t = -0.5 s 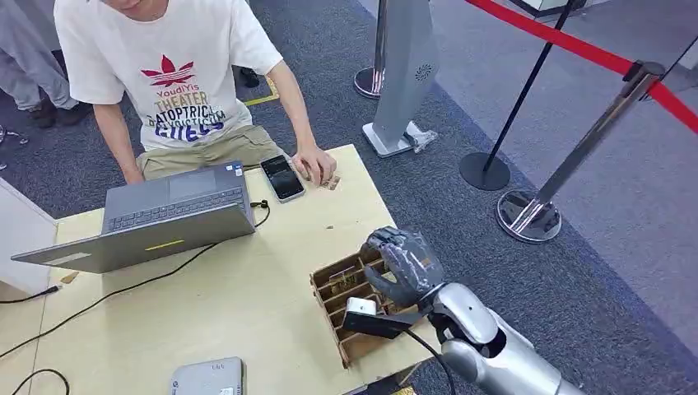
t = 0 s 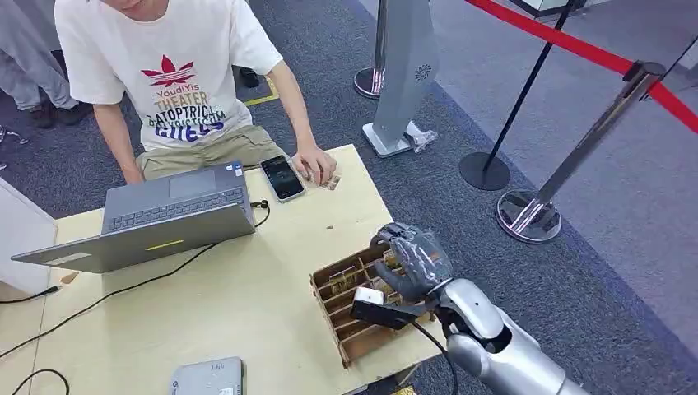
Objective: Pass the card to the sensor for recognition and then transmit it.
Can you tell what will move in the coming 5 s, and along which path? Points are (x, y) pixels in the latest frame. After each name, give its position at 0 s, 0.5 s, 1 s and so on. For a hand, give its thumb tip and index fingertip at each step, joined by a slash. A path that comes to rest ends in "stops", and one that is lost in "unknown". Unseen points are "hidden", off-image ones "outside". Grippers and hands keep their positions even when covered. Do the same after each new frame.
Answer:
robot hand: (377, 264)/(372, 243) (386, 275)/(381, 254) (395, 286)/(390, 265) (394, 286)/(389, 265) (394, 287)/(389, 266) (396, 289)/(391, 268) (398, 291)/(393, 270) (399, 293)/(394, 273) (399, 296)/(394, 276) (401, 298)/(396, 278) (403, 299)/(399, 280)

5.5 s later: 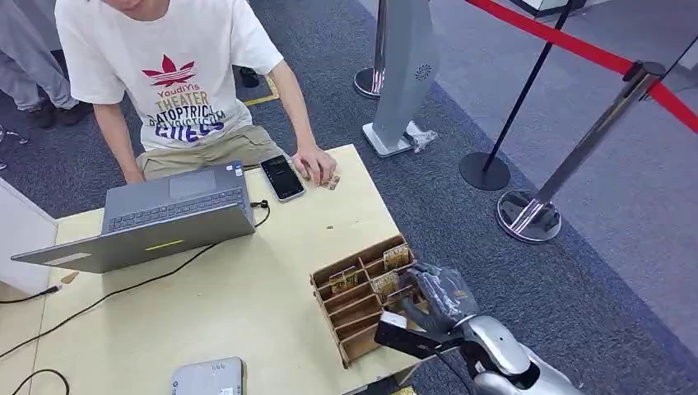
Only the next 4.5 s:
brown divided organizer box: (372, 300) (378, 294) (384, 285) (383, 283) (377, 275) (373, 269) stops
yellow printed card: (400, 299) (404, 301) (405, 301) (403, 297) (396, 282) (390, 264) (363, 226) (327, 185) (310, 184) (318, 175)
robot hand: (405, 301)/(401, 283) (412, 301)/(409, 289) (413, 300)/(410, 290) (412, 294)/(408, 284) (406, 277)/(400, 266) (402, 256)/(394, 247) (378, 215)/(369, 207) (343, 173)/(335, 166) (324, 175)/(315, 163) (325, 178)/(300, 147)
human hand on the left: (143, 183)/(136, 192) (143, 183)/(136, 192) (143, 183)/(136, 192) (143, 183)/(136, 192) (142, 183)/(136, 192) (142, 183)/(136, 192) (142, 183)/(136, 192) (142, 183)/(137, 192) (147, 180)/(141, 189) (162, 167)/(156, 175)
human hand on the right: (306, 177)/(317, 183) (306, 177)/(317, 183) (306, 177)/(317, 183) (307, 176)/(318, 183) (307, 176)/(318, 182) (312, 171)/(323, 176) (318, 169)/(330, 170) (319, 171)/(329, 168) (305, 172)/(316, 169) (312, 165)/(325, 163)

